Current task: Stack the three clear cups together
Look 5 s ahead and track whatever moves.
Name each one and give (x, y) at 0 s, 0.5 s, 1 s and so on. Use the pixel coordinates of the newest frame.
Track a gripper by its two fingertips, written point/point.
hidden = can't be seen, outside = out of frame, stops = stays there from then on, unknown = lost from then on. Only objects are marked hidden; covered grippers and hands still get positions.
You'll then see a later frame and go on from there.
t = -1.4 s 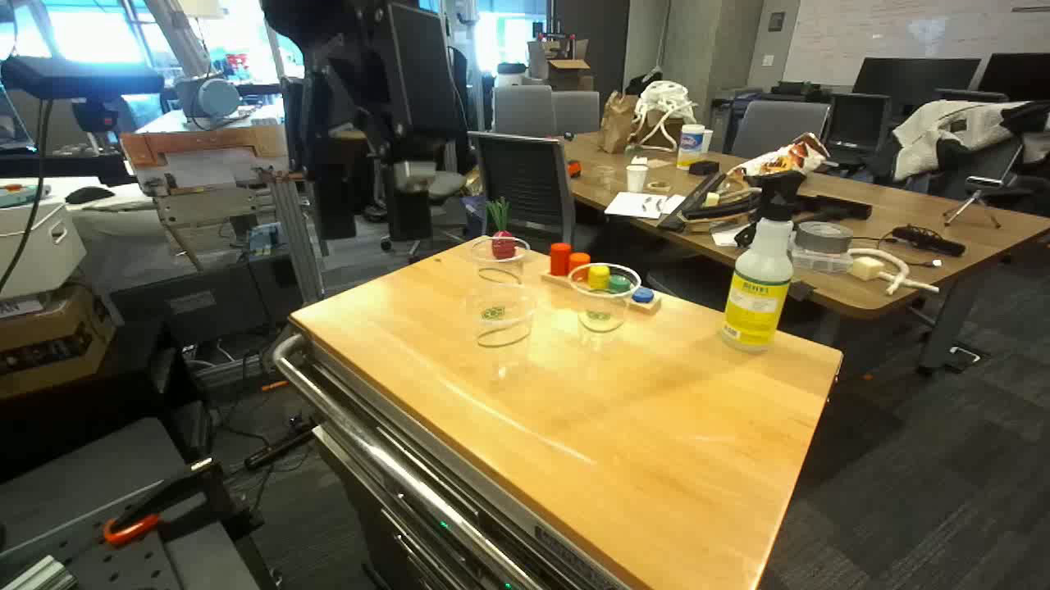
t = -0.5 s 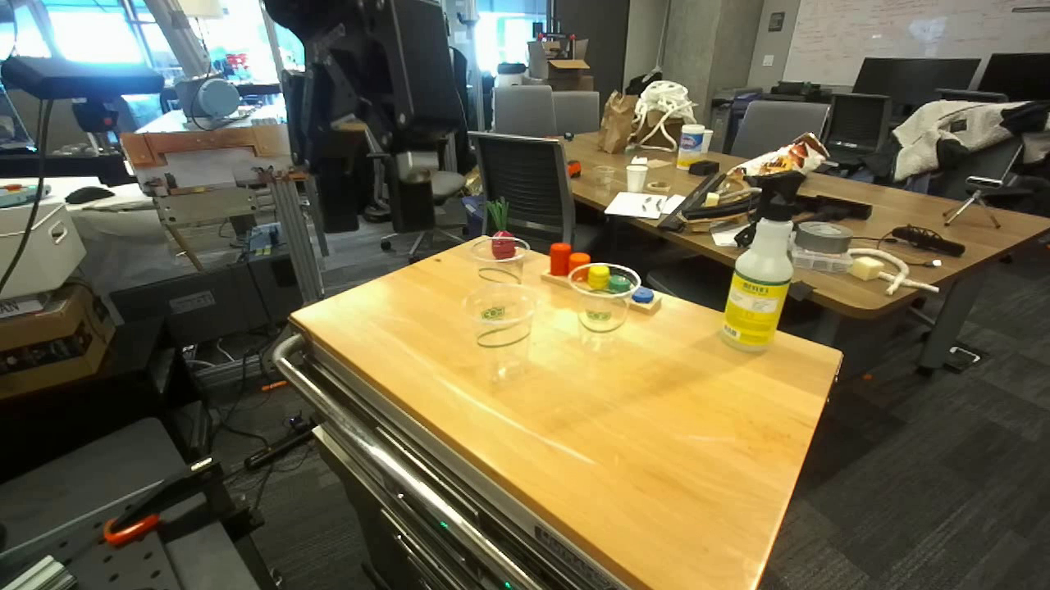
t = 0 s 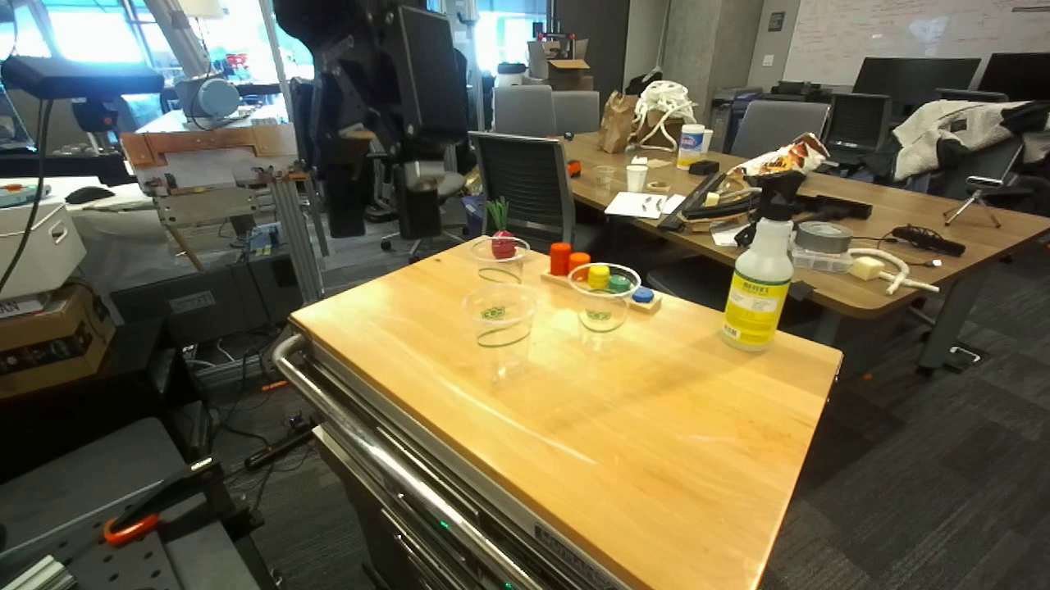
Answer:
clear plastic cup: (504, 334) (504, 334) (504, 334) (504, 334) (504, 334) (504, 327) (504, 320) (496, 287) (534, 221) (571, 204) (601, 234)
gripper: (422, 238)/(352, 239) (493, 248)/(424, 238) (527, 282)/(464, 266) (545, 319)/(489, 295) (551, 345)/(498, 320) (535, 342)/(514, 328) (529, 329)/(527, 327) (519, 286)/(516, 285) (561, 171)/(558, 169) (598, 212)/(596, 210) (630, 227)/(627, 225)

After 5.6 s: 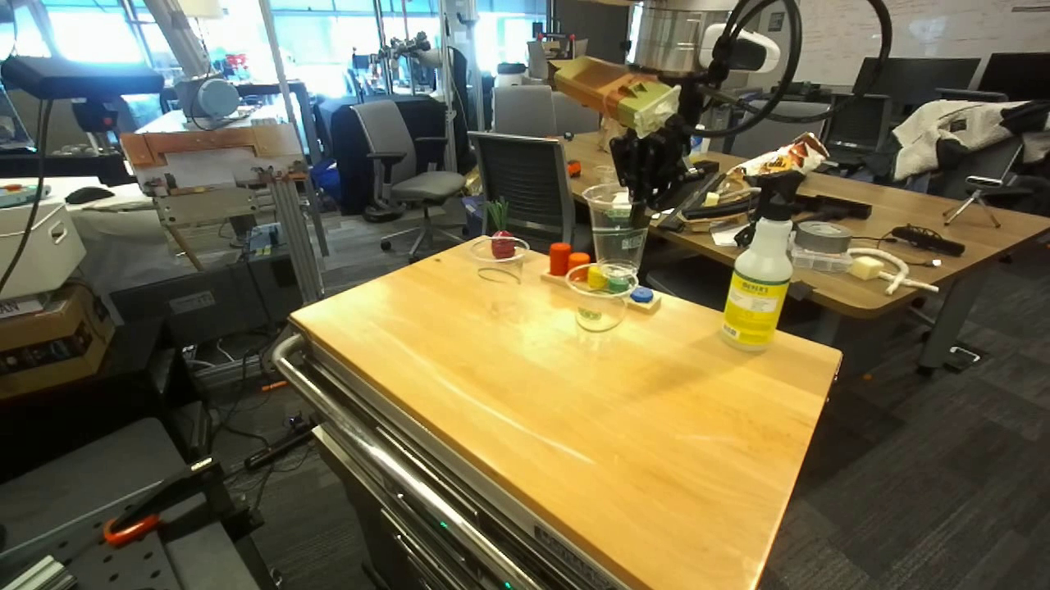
clear plastic cup: (619, 231) (594, 248) (600, 279) (609, 306) (610, 306) (610, 307) (605, 309) (602, 295) (595, 268) (570, 192) (508, 162)
clear plastic cup: (599, 306) (601, 304) (602, 308) (609, 315) (609, 315) (608, 315) (605, 315) (603, 302) (596, 276) (571, 200) (510, 170)
gripper: (642, 231)/(639, 229) (613, 248)/(610, 246) (626, 280)/(623, 278) (635, 286)/(608, 266) (659, 273)/(610, 246) (647, 314)/(597, 285) (633, 339)/(601, 315) (624, 317)/(619, 313) (609, 304)/(607, 302) (592, 177)/(590, 175) (516, 158)/(515, 157)

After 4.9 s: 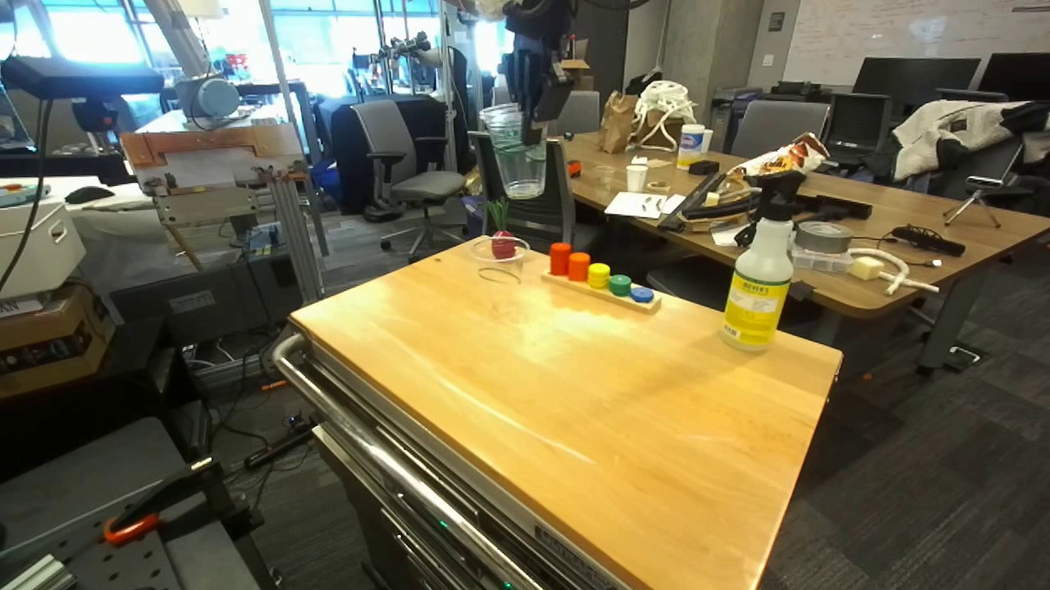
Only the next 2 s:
clear plastic cup: (517, 149) (483, 197) (484, 223) (489, 250) (497, 272)
clear plastic cup: (518, 157) (486, 205) (486, 230) (491, 256) (499, 277)
gripper: (535, 146)/(533, 145) (498, 194)/(496, 193) (499, 222)/(498, 221) (507, 242)/(497, 233) (528, 244)/(494, 225)

